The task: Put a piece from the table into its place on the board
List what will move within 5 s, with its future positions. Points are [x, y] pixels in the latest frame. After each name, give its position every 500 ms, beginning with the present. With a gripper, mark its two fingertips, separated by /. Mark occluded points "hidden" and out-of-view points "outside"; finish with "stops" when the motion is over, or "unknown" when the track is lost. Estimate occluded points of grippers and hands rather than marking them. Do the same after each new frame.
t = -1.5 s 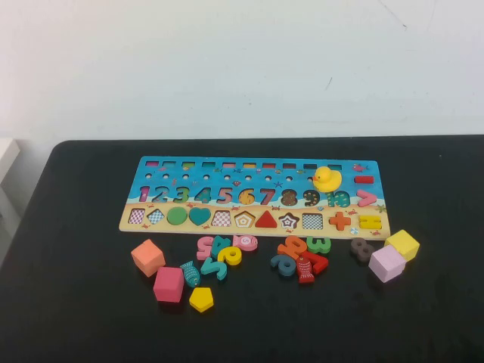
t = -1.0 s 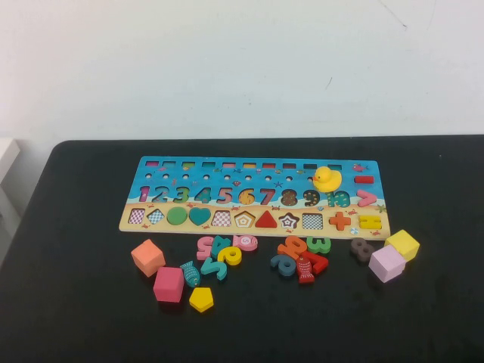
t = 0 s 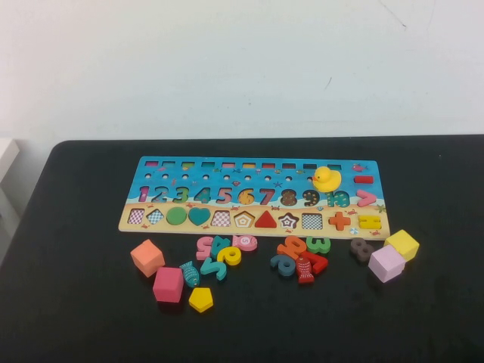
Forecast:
yellow pentagon piece: [201, 299] [201, 299] [201, 299] hidden hidden [201, 299] [204, 299] [209, 299] [209, 299] [209, 299] [214, 275]
robot's left gripper: outside [31, 353]/[31, 353] [69, 246]/[69, 246] [175, 279]/[175, 279] [203, 309]/[208, 314] [196, 293]/[219, 306] [201, 301]/[224, 313] [205, 293]/[228, 305] [207, 289]/[230, 300] [207, 294]/[231, 305] [208, 288]/[225, 298]

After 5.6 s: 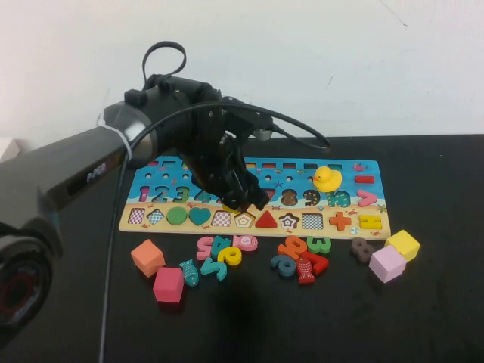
yellow pentagon piece: [233, 203] [237, 209] [241, 215] stops
robot's left gripper: [239, 198]/[256, 208] [252, 204]/[268, 213] [249, 211]/[265, 218] [249, 216]/[266, 223] [250, 215]/[267, 221] [248, 218]/[268, 225] [245, 214]/[265, 221] [253, 203]/[263, 207] [257, 194]/[258, 195] [249, 86]/[250, 86] [201, 138]/[201, 138]

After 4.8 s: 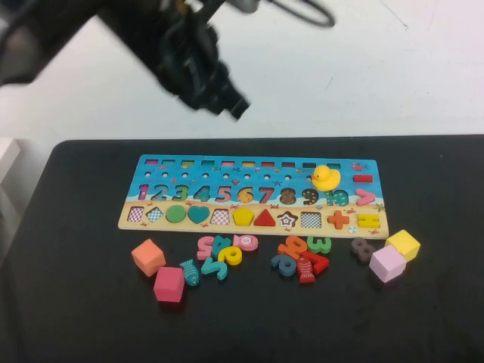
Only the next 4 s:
robot's left gripper: [227, 106]/[228, 106] [149, 217]/[149, 217] [76, 249]/[76, 249] [31, 281]/[31, 281] outside outside outside outside outside

